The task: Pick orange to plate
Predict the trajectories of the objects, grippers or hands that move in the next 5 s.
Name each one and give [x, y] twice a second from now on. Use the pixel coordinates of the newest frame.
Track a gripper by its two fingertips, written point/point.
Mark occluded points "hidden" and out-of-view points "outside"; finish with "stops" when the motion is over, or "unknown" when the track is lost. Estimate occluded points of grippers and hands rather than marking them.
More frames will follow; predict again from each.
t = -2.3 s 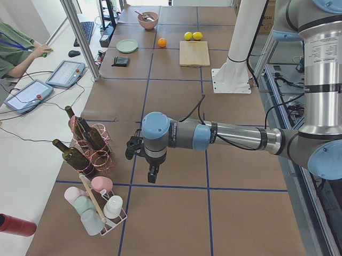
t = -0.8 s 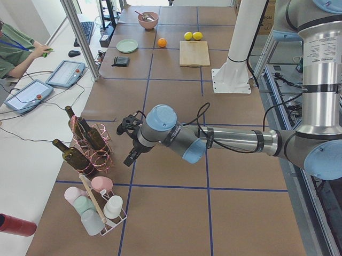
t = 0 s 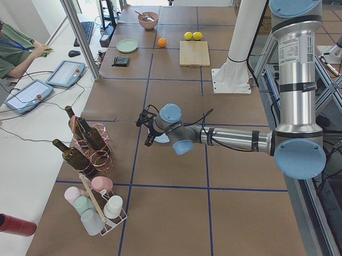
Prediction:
light blue plate: [162, 133] [162, 133] [162, 133] [162, 133] [160, 125] [157, 113] [157, 102] [158, 90] [160, 78] stops
robot's left gripper: [146, 143]/[153, 130] [153, 143]/[155, 133] [154, 146]/[156, 136] [156, 146]/[158, 137] [157, 144]/[158, 139] [157, 130]/[157, 130] [149, 103]/[149, 102] [154, 86]/[154, 86] [155, 86]/[156, 85] [156, 86]/[156, 86] [154, 89]/[157, 81]

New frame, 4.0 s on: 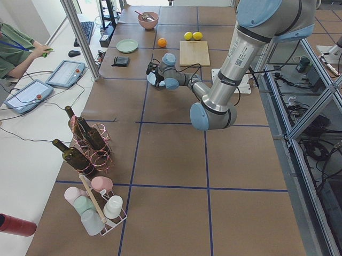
robot's left gripper: [155, 86]/[156, 85] [156, 86]/[156, 86] [154, 89]/[157, 81] [142, 93]/[149, 84] [141, 122]/[146, 109] [141, 163]/[150, 148] [147, 186]/[156, 168] [151, 190]/[159, 172] stops
robot's right gripper: [171, 5]/[169, 1] [171, 5]/[169, 1] [171, 5]/[169, 1] [164, 4]/[162, 0] [157, 16]/[154, 11] [155, 23]/[151, 19] [156, 28]/[152, 23] [161, 35]/[158, 30] [163, 41]/[160, 36] stops

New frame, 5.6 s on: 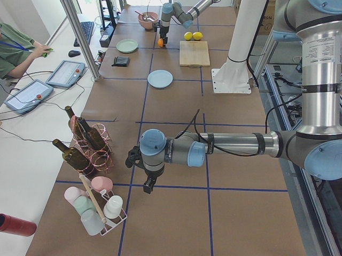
orange: [162, 43] [162, 43] [161, 51] [160, 63] [160, 74] stops
robot's left gripper: [151, 189]/[159, 171] [153, 189]/[161, 171] [160, 190]/[168, 172] [164, 192]/[171, 173] [164, 192]/[171, 173] [164, 192]/[171, 173] [164, 191]/[171, 173] [163, 191]/[171, 172] [165, 192]/[172, 173] [165, 192]/[171, 173] [160, 189]/[166, 170]
robot's right gripper: [164, 47]/[162, 41] [164, 47]/[161, 42] [160, 53]/[159, 49] [161, 67]/[161, 61] [160, 79]/[161, 72] [159, 80]/[160, 73] [158, 80]/[160, 72] [149, 68]/[150, 61] [143, 44]/[141, 38] [147, 20]/[144, 15] [164, 13]/[161, 8]

